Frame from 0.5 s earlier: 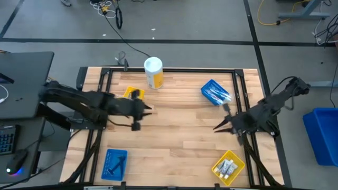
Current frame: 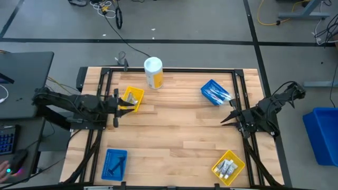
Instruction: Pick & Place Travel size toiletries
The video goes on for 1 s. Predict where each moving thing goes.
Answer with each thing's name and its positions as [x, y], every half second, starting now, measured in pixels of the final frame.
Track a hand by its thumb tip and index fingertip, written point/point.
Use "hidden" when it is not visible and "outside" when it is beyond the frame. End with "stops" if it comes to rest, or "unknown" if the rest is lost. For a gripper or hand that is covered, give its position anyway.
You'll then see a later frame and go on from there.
human hand: [2, 163]/[8, 161] [11, 155]/[19, 157] [12, 156]/[20, 158]

